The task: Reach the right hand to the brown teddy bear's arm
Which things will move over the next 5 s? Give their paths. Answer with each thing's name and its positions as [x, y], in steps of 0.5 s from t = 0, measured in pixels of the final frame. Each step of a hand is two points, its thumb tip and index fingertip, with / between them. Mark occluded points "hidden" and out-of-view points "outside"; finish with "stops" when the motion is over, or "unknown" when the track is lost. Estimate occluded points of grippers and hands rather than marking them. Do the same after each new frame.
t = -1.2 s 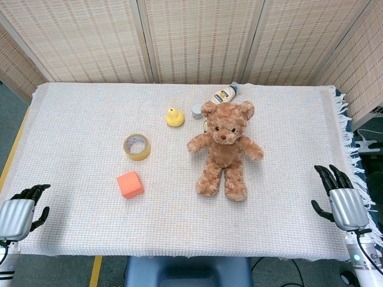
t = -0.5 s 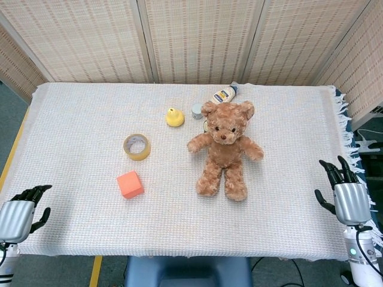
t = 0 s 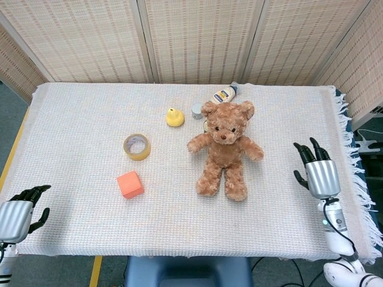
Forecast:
left robot hand: [48, 209]/[50, 187] [47, 209]/[49, 187] [48, 210]/[51, 188] [49, 211]/[52, 189] [50, 211]/[54, 190] [51, 212]/[56, 190] stops
right robot hand: [296, 171]/[294, 143] [276, 170]/[272, 145] [266, 165]/[262, 143] [260, 163]/[256, 143] [257, 163]/[253, 144] [257, 160]/[255, 143] [259, 160]/[257, 145] [259, 162]/[257, 148] [259, 160]/[258, 146] [261, 159]/[260, 145] [262, 159]/[262, 146]

